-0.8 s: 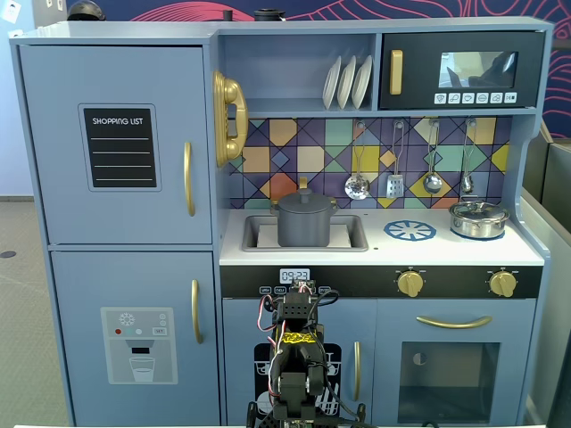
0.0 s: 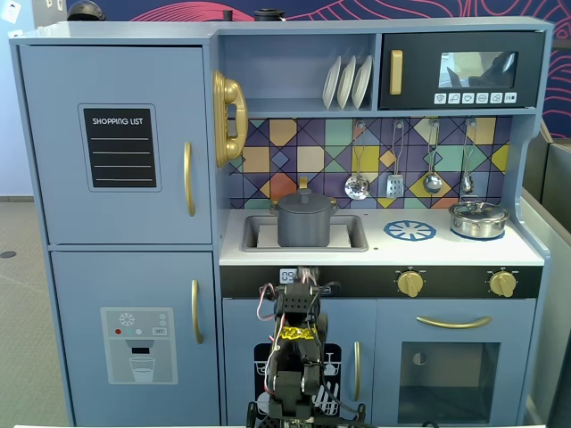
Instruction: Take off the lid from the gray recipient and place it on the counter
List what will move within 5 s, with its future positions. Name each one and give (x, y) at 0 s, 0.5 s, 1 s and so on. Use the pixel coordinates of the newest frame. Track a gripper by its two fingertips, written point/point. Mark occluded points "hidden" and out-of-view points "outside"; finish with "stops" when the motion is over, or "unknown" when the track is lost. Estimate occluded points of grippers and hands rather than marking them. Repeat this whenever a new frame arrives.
gray pot lid: (304, 202) (304, 202) (304, 202) (304, 202) (304, 202) (304, 199) (302, 188) (374, 192) (409, 230) (406, 243) (404, 245)
black robot gripper: (302, 294)/(310, 294) (293, 202)/(302, 202) (295, 199)/(314, 198) (297, 198)/(319, 197) (299, 196)/(314, 196) (300, 193)/(310, 193) (297, 183)/(308, 183) (367, 185)/(377, 187) (402, 222)/(411, 225) (400, 233)/(410, 236) (399, 233)/(411, 235)

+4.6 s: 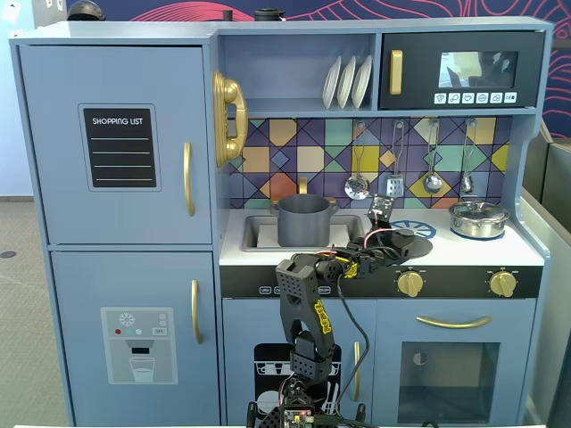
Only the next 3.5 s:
black robot gripper: (400, 235)/(410, 238) (398, 232)/(412, 234) (397, 229)/(414, 230) (395, 226)/(416, 226) (328, 220)/(342, 222) (301, 291)/(309, 291) (295, 310)/(302, 310) (294, 311)/(302, 311)

